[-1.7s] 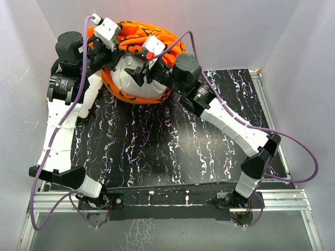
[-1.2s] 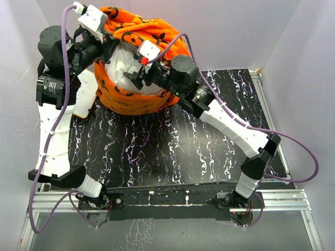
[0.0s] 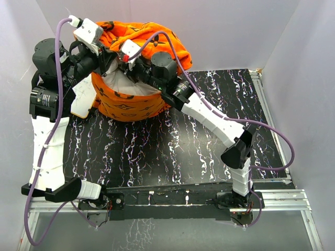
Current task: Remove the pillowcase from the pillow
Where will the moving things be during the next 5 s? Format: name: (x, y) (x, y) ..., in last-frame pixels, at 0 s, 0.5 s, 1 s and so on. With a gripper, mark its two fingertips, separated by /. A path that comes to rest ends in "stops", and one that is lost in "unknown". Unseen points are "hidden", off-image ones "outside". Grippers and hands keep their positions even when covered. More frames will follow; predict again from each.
orange patterned pillowcase: (138, 72) (137, 74) (138, 75) (139, 76) (141, 77) (147, 87) (147, 88) (147, 87) (141, 76) (138, 79) (140, 81)
white pillow: (136, 76) (135, 79) (136, 80) (138, 80) (139, 81) (148, 93) (142, 95) (138, 94) (132, 81) (132, 87) (135, 90)
robot's left gripper: (117, 50)/(119, 51) (113, 50)/(116, 52) (103, 40)/(119, 52) (110, 32)/(116, 35) (112, 35)/(115, 37) (128, 54)/(131, 55) (130, 63)/(131, 64) (113, 44)/(134, 56) (72, 35)/(105, 58) (116, 64)/(131, 85) (120, 80)/(121, 81)
robot's right gripper: (116, 66)/(118, 64) (121, 76)/(122, 74) (125, 79)/(126, 78) (132, 80)/(134, 79) (142, 91)/(143, 90) (161, 111)/(162, 109) (143, 117)/(144, 116) (132, 107)/(133, 106) (127, 88)/(127, 87) (121, 94)/(122, 93) (134, 88)/(139, 79)

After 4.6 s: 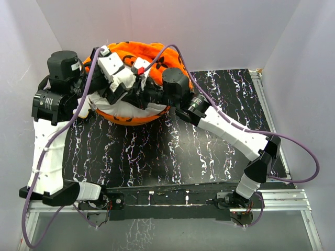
orange patterned pillowcase: (137, 80) (141, 81) (142, 84) (146, 83) (149, 84) (150, 87) (158, 107) (148, 115) (144, 116) (144, 115) (155, 103)
white pillow: (132, 88) (136, 90) (135, 92) (136, 94) (142, 95) (155, 94) (169, 119) (160, 124) (156, 124) (154, 122) (165, 109)
robot's left gripper: (114, 67)/(128, 89) (120, 78)/(121, 79) (117, 76)/(118, 78) (120, 80)/(121, 81) (119, 85)/(120, 86) (116, 67)/(117, 68) (77, 27)/(79, 28) (153, 105)/(158, 124) (146, 107)/(151, 124) (139, 104)/(145, 121) (140, 91)/(148, 108)
robot's right gripper: (120, 97)/(121, 96) (143, 79)/(151, 69) (161, 72)/(172, 61) (165, 62)/(166, 62) (184, 49)/(185, 49) (187, 68)/(188, 68) (208, 98)/(209, 98) (187, 85)/(203, 85) (211, 106)/(227, 110) (195, 127)/(202, 132) (199, 96)/(199, 96)

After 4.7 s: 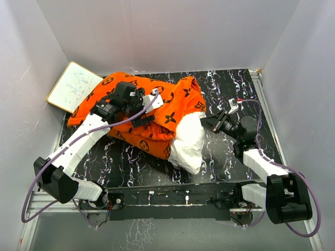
orange patterned pillowcase: (143, 114) (164, 92) (180, 113) (195, 126) (195, 125) (189, 111) (181, 94) (168, 98) (162, 100) stops
white pillow: (153, 122) (175, 97) (191, 130) (202, 144) (201, 144) (189, 127) (173, 107) (161, 107) (153, 107) (152, 108) (151, 105)
robot's left gripper: (139, 103)/(146, 120) (142, 74)/(152, 91) (113, 5)/(141, 29) (156, 103)/(160, 124) (189, 140)/(184, 152) (169, 99)/(169, 100) (140, 93)/(146, 99) (121, 88)/(130, 106) (130, 128)/(131, 149) (135, 132)/(134, 149) (138, 130)/(138, 131)
robot's right gripper: (196, 120)/(196, 120) (205, 72)/(205, 72) (177, 50)/(178, 49) (175, 87)/(184, 87) (198, 95)/(207, 98) (199, 88)/(213, 92) (196, 111)/(209, 112) (162, 132)/(172, 125) (156, 121)/(161, 118) (155, 119)/(160, 117) (153, 117)/(159, 115)

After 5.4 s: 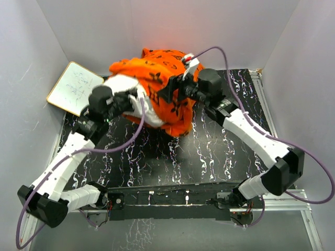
orange patterned pillowcase: (159, 88) (157, 75) (154, 80) (155, 86) (155, 88) (156, 88) (159, 87) (161, 87) (175, 83) (173, 86) (158, 86)
white pillow: (147, 93) (144, 79) (142, 84) (142, 90) (141, 92) (142, 91) (143, 91) (144, 89) (161, 82) (175, 106) (152, 112)
robot's left gripper: (136, 90)/(137, 92) (132, 58)/(134, 60) (132, 66)/(133, 68) (130, 78)/(131, 80) (131, 78)/(132, 80) (132, 78)/(133, 80) (134, 77)/(135, 79) (136, 78)/(137, 80) (135, 66)/(136, 68) (86, 5)/(87, 6) (147, 90)/(152, 109)
robot's right gripper: (155, 93)/(167, 86) (160, 61)/(178, 49) (146, 70)/(161, 58) (141, 77)/(154, 63) (140, 73)/(151, 59) (135, 79)/(149, 66) (150, 70)/(164, 59) (168, 61)/(182, 54) (189, 63)/(200, 59) (204, 86)/(211, 85) (165, 91)/(166, 90)

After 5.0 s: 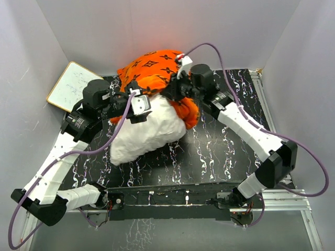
orange patterned pillowcase: (157, 86) (147, 93) (147, 93) (154, 86) (163, 79) (170, 73) (170, 72) (171, 71) stops
white pillow: (150, 112) (135, 110) (131, 108) (135, 92) (139, 73) (143, 58) (143, 56) (144, 53) (144, 54) (146, 55) (140, 52)
robot's left gripper: (148, 91)/(153, 111) (145, 122)/(145, 146) (140, 124)/(140, 143) (137, 117)/(137, 118) (140, 76)/(140, 77) (152, 56)/(152, 58) (144, 43)/(145, 44) (144, 36)/(144, 38) (145, 37)/(146, 38) (151, 32)/(151, 34) (151, 24)/(152, 25)
robot's right gripper: (160, 91)/(161, 91) (130, 99)/(131, 99) (127, 98)/(128, 97) (139, 89)/(140, 88) (164, 64)/(165, 63) (189, 70)/(191, 69) (192, 68)/(198, 66) (166, 74)/(177, 61) (173, 70)/(174, 69) (195, 81)/(196, 81) (200, 80)/(207, 80)

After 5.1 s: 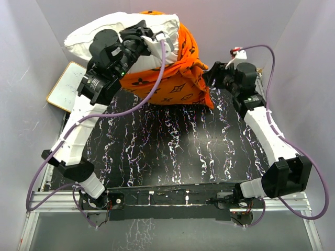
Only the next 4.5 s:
orange patterned pillowcase: (169, 69) (152, 95) (153, 96) (153, 96) (153, 99) (153, 103) (153, 103) (153, 103) (155, 102) (163, 94)
white pillow: (139, 51) (126, 68) (127, 69) (128, 69) (131, 71) (137, 74) (136, 73) (133, 74) (144, 73) (171, 63)
robot's left gripper: (145, 20)/(146, 22) (130, 29)/(131, 30) (132, 30)/(133, 32) (133, 30)/(134, 32) (137, 32)/(138, 34) (147, 38)/(148, 40) (143, 35)/(144, 37) (145, 39)/(146, 41) (146, 44)/(147, 46) (117, 24)/(142, 45)
robot's right gripper: (201, 74)/(212, 74) (170, 53)/(183, 47) (168, 54)/(183, 49) (164, 57)/(178, 52) (181, 60)/(191, 59) (186, 77)/(192, 77) (186, 63)/(201, 58) (153, 68)/(160, 43) (138, 59)/(144, 48) (201, 56)/(202, 55)

